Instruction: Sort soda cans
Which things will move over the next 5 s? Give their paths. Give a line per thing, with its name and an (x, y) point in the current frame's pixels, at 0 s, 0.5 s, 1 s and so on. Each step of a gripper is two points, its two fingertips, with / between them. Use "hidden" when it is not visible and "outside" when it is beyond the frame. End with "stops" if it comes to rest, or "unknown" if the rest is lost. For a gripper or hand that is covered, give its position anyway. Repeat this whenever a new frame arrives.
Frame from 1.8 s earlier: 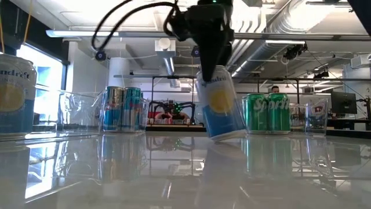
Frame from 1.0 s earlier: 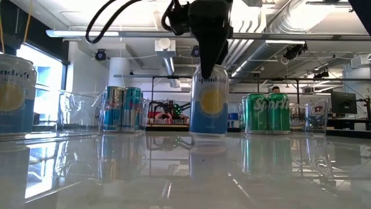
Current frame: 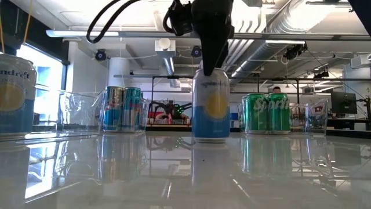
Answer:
Spindrift lemon can: (211, 106) (211, 106) (211, 106) (211, 106) (211, 106) (203, 99) (164, 68) (124, 36) (58, 54) (17, 78) hidden
left gripper: outside outside outside (229, 20)/(216, 36) (223, 49)/(210, 58) (213, 64)/(201, 67) (168, 40)/(166, 41) (124, 16)/(130, 15) (56, 39)/(65, 36) (8, 68)/(19, 67) (3, 67)/(16, 67)
right gripper: (208, 76)/(218, 73) outside outside outside outside (328, 30)/(321, 48) (333, 17)/(322, 41) (339, 5)/(323, 34) (334, 11)/(322, 29) (322, 27)/(322, 29) (322, 26)/(322, 28)

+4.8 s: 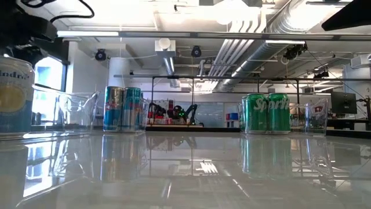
Spindrift lemon can: hidden hidden hidden hidden hidden hidden hidden hidden (182, 90) (172, 97) (166, 99)
left gripper: (0, 74)/(10, 74) (7, 56)/(23, 56) (101, 23)/(100, 23) (145, 33)/(139, 38) (152, 49)/(145, 52) (152, 55)/(145, 56) (148, 57)/(141, 59) (129, 54)/(123, 55) (97, 36)/(93, 37) (83, 30)/(79, 31) (80, 28)/(74, 30)
right gripper: (322, 26)/(322, 28) (322, 26)/(322, 28) outside outside outside outside outside outside (182, 64)/(191, 60) (170, 73)/(181, 68) (167, 48)/(177, 55)

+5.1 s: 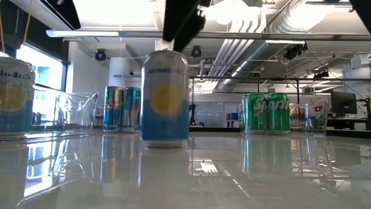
Spindrift lemon can: (165, 99) (163, 98) (162, 98) (162, 98) (157, 99) (157, 99) (144, 92) (91, 57) (64, 53) (43, 84) (37, 84)
Spindrift lemon can: (10, 98) (10, 98) (10, 98) (10, 98) (10, 98) (10, 98) (10, 98) (10, 98) (10, 98) (8, 97) (3, 95)
left gripper: (79, 28)/(74, 30) (97, 26)/(96, 35) (134, 34)/(126, 43) (184, 48)/(159, 53) (177, 56)/(155, 61) (173, 67)/(153, 68) (150, 65)/(144, 62) (89, 38)/(105, 37) (64, 35)/(70, 35) (44, 66)/(50, 64) (38, 63)/(47, 63)
right gripper: (167, 41)/(176, 52) (240, 45)/(240, 56) (292, 44)/(282, 63) (330, 41)/(311, 71) (338, 27)/(315, 63) (341, 24)/(317, 62) (340, 24)/(317, 62) (337, 20)/(317, 61) (333, 18)/(315, 59) stops

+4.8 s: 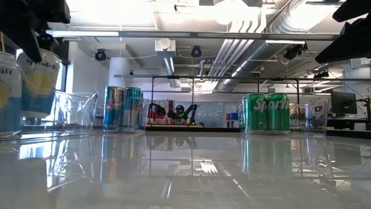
Spindrift lemon can: (38, 84) (37, 85) (38, 98) (40, 99) stops
left gripper: (38, 62)/(48, 63) (39, 63)/(46, 63) (35, 77)/(44, 74) (37, 49)/(47, 59) (54, 21)/(63, 39) (119, 2)/(120, 11) (125, 11)/(124, 30) (115, 19)/(118, 35) (98, 3)/(107, 22) (91, 12)/(101, 28) (90, 40)/(91, 42)
right gripper: (333, 18)/(315, 60) (333, 18)/(315, 60) (333, 19)/(315, 60) (338, 18)/(316, 52) (342, 17)/(316, 45) outside (327, 27)/(324, 35) outside outside (299, 21)/(300, 23) (294, 47)/(294, 49)

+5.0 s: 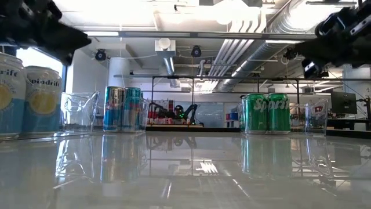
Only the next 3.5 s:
left gripper: (90, 40)/(91, 42) (94, 34)/(94, 36) (94, 47)/(94, 50) (94, 51)/(94, 53) stops
right gripper: (294, 47)/(294, 49) (297, 38)/(298, 40) (292, 48)/(293, 50) (291, 51)/(292, 53) (288, 53)/(289, 55) stops

